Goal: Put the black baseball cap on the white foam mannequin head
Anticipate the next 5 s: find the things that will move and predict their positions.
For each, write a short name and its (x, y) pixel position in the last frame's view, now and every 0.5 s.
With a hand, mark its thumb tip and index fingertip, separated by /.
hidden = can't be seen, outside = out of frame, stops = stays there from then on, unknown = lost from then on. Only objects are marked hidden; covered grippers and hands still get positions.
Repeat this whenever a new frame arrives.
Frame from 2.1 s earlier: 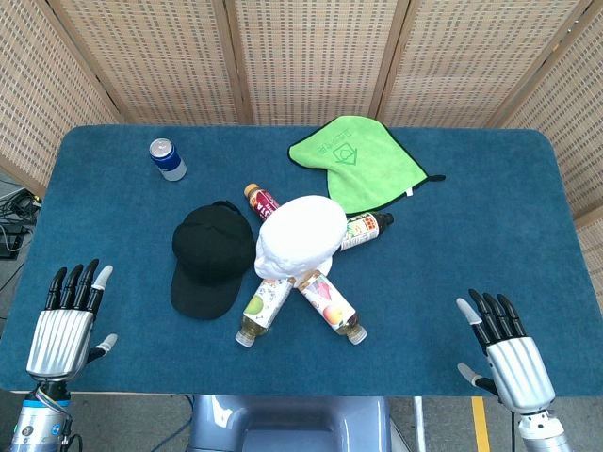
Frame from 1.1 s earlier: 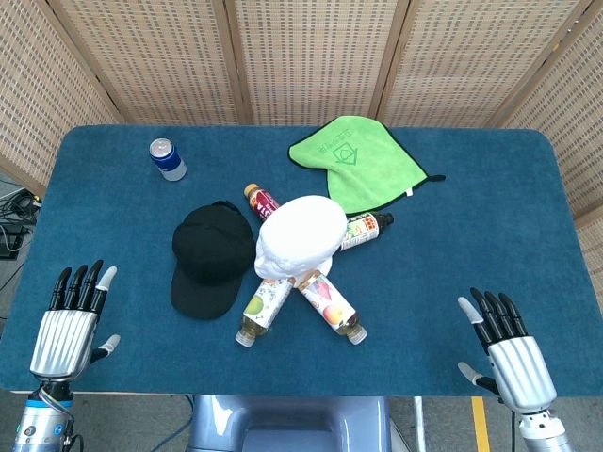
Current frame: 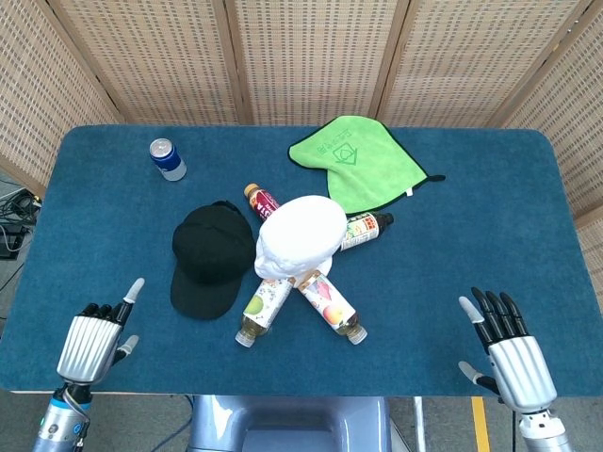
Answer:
black baseball cap: (212, 259) (212, 259) (212, 259) (212, 259) (212, 258) (214, 255) (217, 251) (211, 236) (205, 184) (253, 153) (318, 207)
left robot hand: (136, 337)/(141, 281) (159, 324)/(171, 282) (174, 322)/(189, 285) (183, 316)/(199, 287) (189, 307)/(200, 288) (193, 298)/(201, 285) (199, 291)/(207, 280) (188, 276)/(194, 265) (172, 229)/(177, 215) (211, 202)/(219, 187) (273, 251)/(282, 236)
right robot hand: (461, 363)/(462, 299) (461, 363)/(462, 298) (462, 361)/(463, 296) (463, 360)/(464, 296) (461, 361)/(462, 297) (460, 361)/(460, 297) (460, 361)/(460, 297) (462, 359)/(464, 295) (463, 358)/(466, 294) (465, 357)/(471, 292) (469, 355)/(478, 290)

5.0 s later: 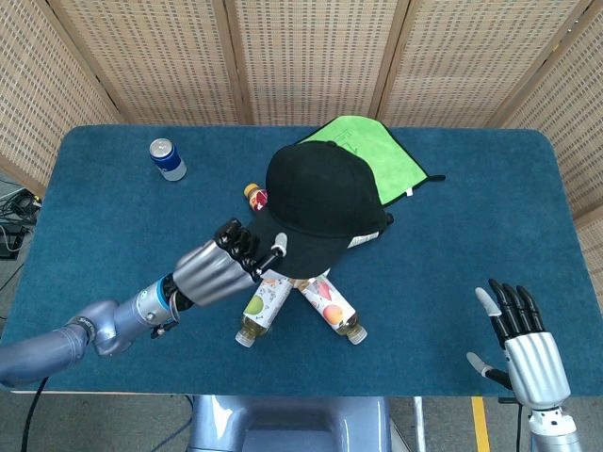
black baseball cap: (318, 207) (306, 224) (297, 233) (291, 231) (293, 233) (296, 242) (289, 240) (283, 237) (287, 240) stops
left robot hand: (273, 251)/(282, 236) (265, 264)/(273, 250) (257, 267)/(265, 256) (249, 265)/(256, 253) (255, 265)/(263, 254) (259, 275)/(267, 265) (249, 271)/(255, 261) (235, 263)/(239, 253) (230, 259)/(238, 248) (236, 260)/(259, 249) (219, 268)/(240, 250)

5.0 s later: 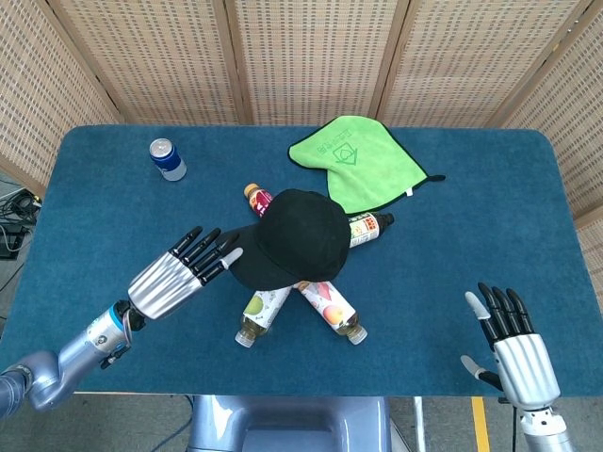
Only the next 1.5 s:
left robot hand: (219, 268)/(240, 250) (187, 293)/(201, 258) (155, 317)/(162, 265) (129, 336)/(131, 270)

